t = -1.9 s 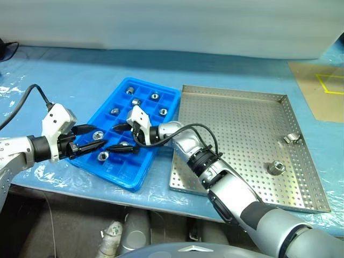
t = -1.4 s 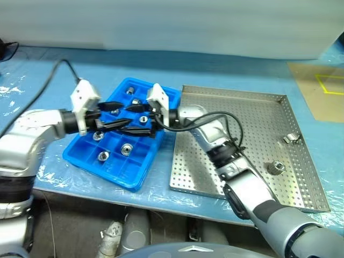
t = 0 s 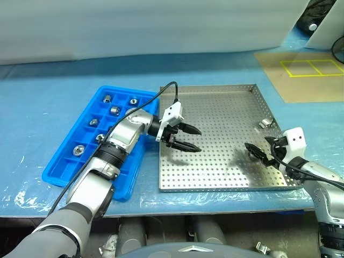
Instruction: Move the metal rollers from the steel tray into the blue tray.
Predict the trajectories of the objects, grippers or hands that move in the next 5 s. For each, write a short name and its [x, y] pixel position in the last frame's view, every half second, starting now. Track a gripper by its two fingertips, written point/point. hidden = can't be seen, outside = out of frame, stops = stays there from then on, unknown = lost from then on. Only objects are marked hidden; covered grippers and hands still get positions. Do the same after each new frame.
metal roller: [254, 154] [255, 152] [250, 147] [204, 139] [159, 132] [144, 131] [148, 135] [143, 139] [136, 141] hidden hidden
metal roller: [266, 123] [265, 123] [264, 123] [277, 129] [289, 136] [294, 139] [293, 138] hidden hidden [273, 126] [272, 127]
left gripper: [202, 134]/[202, 150] [193, 133]/[193, 149] [180, 130]/[181, 146] [150, 128]/[154, 143] [120, 125]/[127, 140] [113, 123]/[122, 138] [126, 120]/[133, 135] [155, 118]/[160, 134] [176, 120]/[179, 136] [175, 126]/[178, 142] [175, 127]/[178, 143]
right gripper: [264, 137]/[245, 143] [259, 141]/[243, 145] [248, 141]/[236, 146] [199, 134]/[192, 142] [151, 128]/[147, 138] [136, 124]/[134, 135] [145, 117]/[141, 130] [187, 97]/[178, 107] [232, 88]/[224, 94] [260, 98]/[254, 105] [272, 112]/[267, 120]

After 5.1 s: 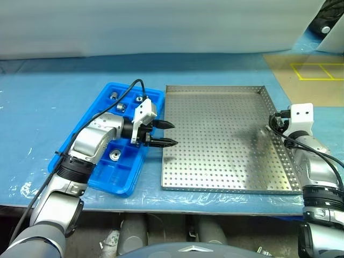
metal roller: hidden hidden hidden [135, 143] [135, 144] [133, 143] [140, 141] hidden hidden hidden [159, 136]
metal roller: [272, 127] [273, 134] [268, 133] [249, 125] [248, 125] [223, 98] [167, 108] [138, 144] [142, 152] [148, 161] [139, 170]
left gripper: [175, 127]/[178, 142] [174, 127]/[177, 142] [173, 127]/[176, 142] [174, 126]/[177, 142] [174, 127]/[177, 142] [164, 124]/[167, 139] [127, 126]/[132, 143] [106, 150]/[116, 169] [111, 150]/[120, 168] [116, 147]/[124, 164] [141, 126]/[146, 142]
right gripper: [274, 114]/[269, 124] [270, 128]/[263, 137] [264, 127]/[258, 135] [246, 118]/[238, 123] [245, 118]/[238, 124] [220, 90]/[210, 94] [157, 104]/[154, 113] [124, 142]/[126, 155] [126, 149]/[129, 164] [131, 153]/[134, 171] [155, 123]/[154, 140]

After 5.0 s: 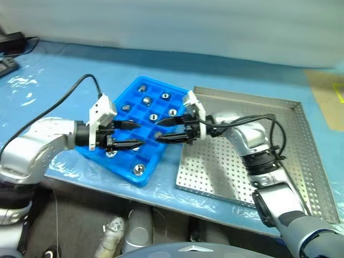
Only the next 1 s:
metal roller: [159, 136] [134, 141] [132, 140]
metal roller: [139, 170] [119, 178] [117, 178]
left gripper: [141, 126]/[146, 142] [172, 128]/[174, 142] [172, 121]/[175, 135]
right gripper: [155, 123]/[154, 140] [214, 127]/[203, 136] [219, 116]/[205, 123]

